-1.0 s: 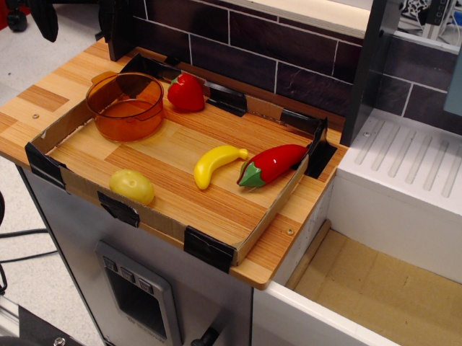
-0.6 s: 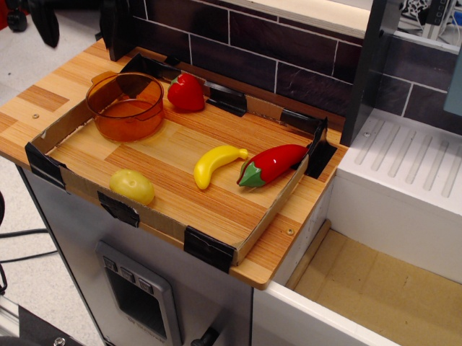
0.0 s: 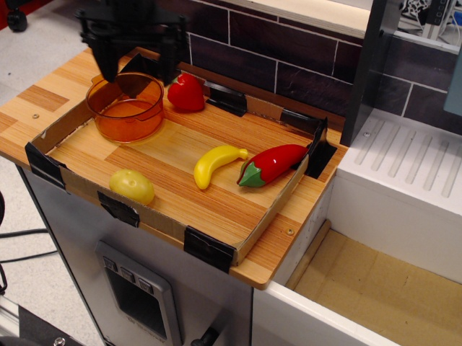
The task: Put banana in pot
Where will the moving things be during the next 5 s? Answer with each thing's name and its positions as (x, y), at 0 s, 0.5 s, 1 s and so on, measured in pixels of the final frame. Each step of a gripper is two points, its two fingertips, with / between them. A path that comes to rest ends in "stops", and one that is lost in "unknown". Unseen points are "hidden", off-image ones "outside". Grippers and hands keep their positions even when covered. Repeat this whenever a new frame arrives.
yellow toy banana: (215, 161) (215, 161) (215, 161) (215, 161) (215, 161) (196, 155) (178, 149) (157, 108) (136, 68) (124, 94) (125, 115)
black robot gripper: (110, 81)/(167, 84) (144, 115)/(197, 124) (170, 129)/(220, 141) (175, 141)/(223, 155) (181, 159)/(228, 175) (172, 156)/(209, 168) (163, 154)/(191, 160) (142, 116)/(170, 120) (121, 78)/(149, 80) (105, 97)/(138, 101) (97, 98)/(150, 102)

